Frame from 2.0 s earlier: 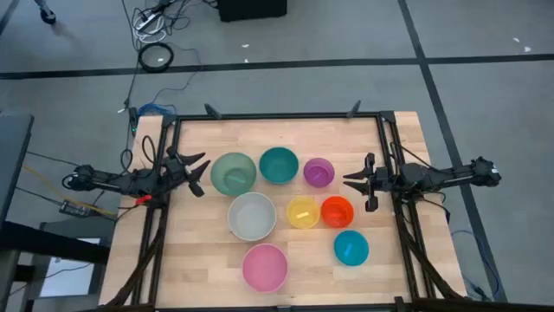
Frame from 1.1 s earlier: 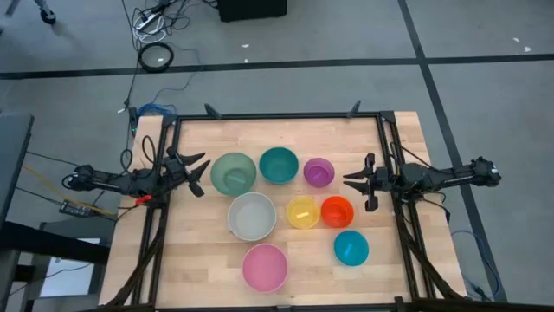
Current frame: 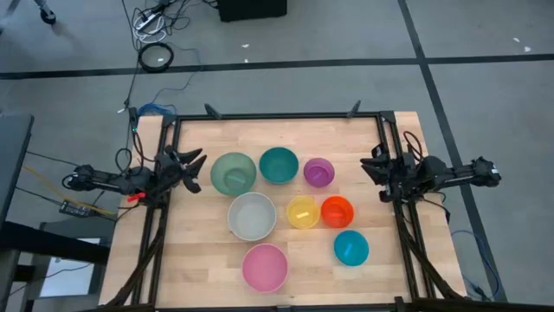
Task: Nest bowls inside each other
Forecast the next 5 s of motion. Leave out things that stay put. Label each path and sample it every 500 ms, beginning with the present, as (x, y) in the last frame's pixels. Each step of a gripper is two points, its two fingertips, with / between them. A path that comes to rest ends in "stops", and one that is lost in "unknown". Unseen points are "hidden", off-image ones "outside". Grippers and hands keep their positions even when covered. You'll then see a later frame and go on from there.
white bowl: (252, 217) (252, 217) (252, 217) (252, 217) (252, 217) (252, 217) (252, 217) (252, 216) (255, 217) (252, 211) (231, 176)
robot's left gripper: (202, 151)/(206, 157) (201, 150)/(204, 155) (193, 151)/(193, 158) (209, 146)/(214, 154) (207, 170)/(209, 179) (208, 164)/(211, 172) (210, 163)/(213, 172) (210, 163)/(213, 172) (210, 163)/(213, 172) (219, 155)/(223, 164) (225, 145)/(228, 155)
robot's right gripper: (362, 165)/(361, 160) (359, 157)/(359, 154) (359, 153)/(359, 150) (329, 146)/(331, 142) (274, 179)/(276, 175) (268, 199)/(270, 195) (267, 206)/(270, 201) (268, 205)/(272, 199) (269, 202)/(269, 201) (255, 183)/(255, 183) (241, 155)/(241, 155)

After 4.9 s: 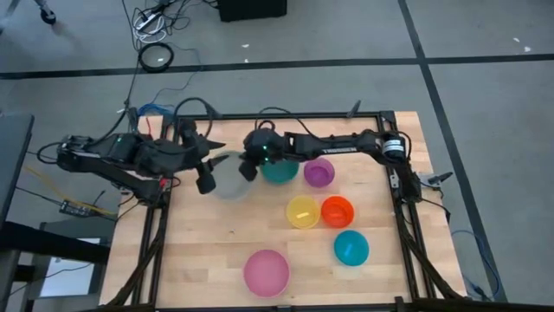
pink bowl: (266, 273) (266, 273) (266, 273) (266, 273) (266, 273) (266, 273) (270, 267) (240, 194) (238, 182) (236, 173) (235, 175)
robot's left gripper: (225, 145)/(228, 155) (224, 145)/(228, 156) (216, 149)/(220, 158) (217, 170)/(219, 180) (216, 181)/(218, 191) (218, 186)/(220, 196) (219, 189)/(220, 200) (228, 182)/(229, 194) (227, 171)/(229, 183) stops
robot's right gripper: (240, 156)/(240, 156) (242, 155)/(245, 151) (267, 193)/(268, 187) (278, 240)/(279, 232) (277, 253)/(278, 244) (273, 259)/(275, 251) (268, 253)/(268, 252) (243, 172)/(243, 172) (242, 157)/(243, 155) (239, 156)/(242, 152) (240, 163)/(244, 156)

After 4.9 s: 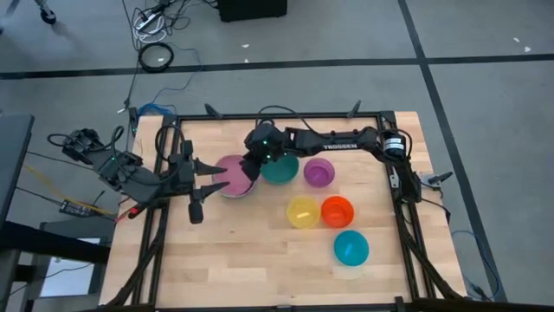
teal bowl: (279, 166) (279, 166) (279, 168) (279, 169) (279, 171) (282, 168) (257, 165) (238, 166) (235, 172) stops
robot's right gripper: (239, 164)/(243, 158) (271, 172)/(276, 164) (275, 184)/(279, 176) (272, 192)/(276, 183) (272, 195)/(276, 185) (275, 189)/(276, 188) (243, 177)/(243, 177) (227, 186)/(227, 185) (226, 190)/(228, 182) (232, 192)/(234, 185) (233, 186)/(234, 180)

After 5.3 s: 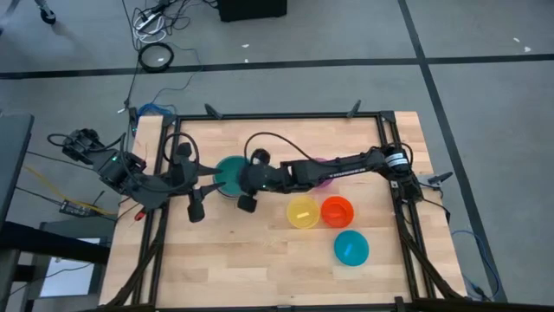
orange bowl: (337, 211) (337, 211) (337, 211) (336, 210) (336, 210) (303, 188) (249, 172) (235, 174) stops
robot's left gripper: (222, 172)/(225, 183) (215, 173)/(218, 183) (213, 182)/(216, 192) (215, 183)/(218, 193) (215, 181)/(218, 191) (215, 178)/(219, 188) (219, 178)/(223, 188) (219, 177)/(223, 187) (219, 177)/(222, 187) (219, 181)/(222, 192) (224, 188)/(227, 198)
robot's right gripper: (236, 178)/(238, 174) (313, 179)/(315, 174) (330, 215)/(333, 211) (325, 230)/(329, 225) (324, 224)/(326, 221) (299, 208)/(299, 207) (236, 183)/(236, 183) (232, 188)/(234, 183) (246, 193)/(248, 185) (315, 218)/(319, 210) (300, 234)/(303, 226)

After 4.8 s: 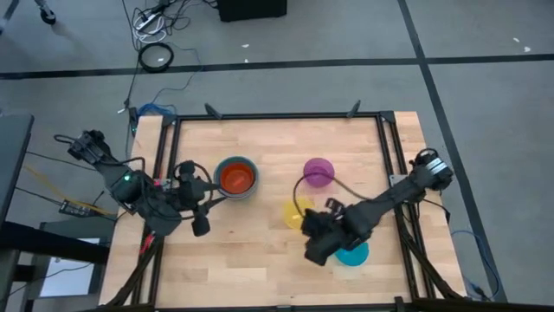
yellow bowl: (299, 212) (299, 212) (296, 210) (294, 206) (266, 184) (243, 170) (238, 173) stops
robot's left gripper: (223, 187)/(226, 198) (224, 188)/(227, 198) (224, 187)/(227, 198) (224, 187)/(227, 197) (226, 183)/(230, 193) (228, 174)/(232, 185) (228, 173)/(233, 184) (227, 172)/(233, 183) (226, 174)/(231, 185) (225, 181)/(229, 193) (226, 186)/(230, 197)
robot's right gripper: (311, 234)/(314, 226) (295, 232)/(297, 222) (291, 235)/(294, 225) (295, 228)/(295, 227) (255, 197)/(255, 197) (237, 184)/(237, 184) (235, 184)/(235, 180) (235, 182)/(236, 177) (278, 208)/(279, 202) (324, 236)/(327, 230) (333, 250)/(337, 245)

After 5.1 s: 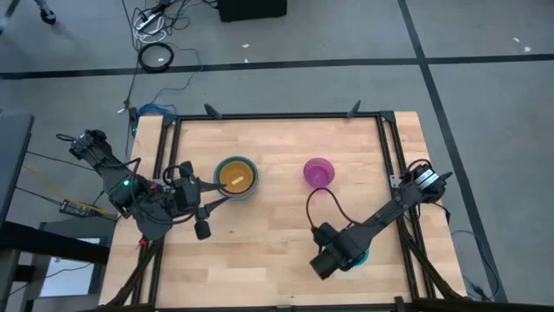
blue bowl: (351, 248) (352, 247) (322, 222) (261, 173) (237, 163) (237, 169) (237, 174) stops
purple bowl: (319, 172) (319, 172) (319, 172) (319, 172) (319, 172) (319, 172) (319, 172) (319, 172) hidden hidden (262, 150)
robot's left gripper: (226, 185)/(229, 197) (226, 185)/(229, 196) (225, 181)/(229, 192) (225, 180)/(229, 191) (224, 178)/(229, 188) stops
robot's right gripper: (334, 252)/(339, 247) (335, 257)/(339, 253) (315, 237)/(315, 237) (250, 188)/(250, 188) (233, 181)/(233, 181) (237, 186)/(238, 183) (239, 187)/(241, 181) (306, 168)/(309, 162) (310, 189)/(313, 184) (313, 185)/(315, 182) (275, 175)/(275, 175)

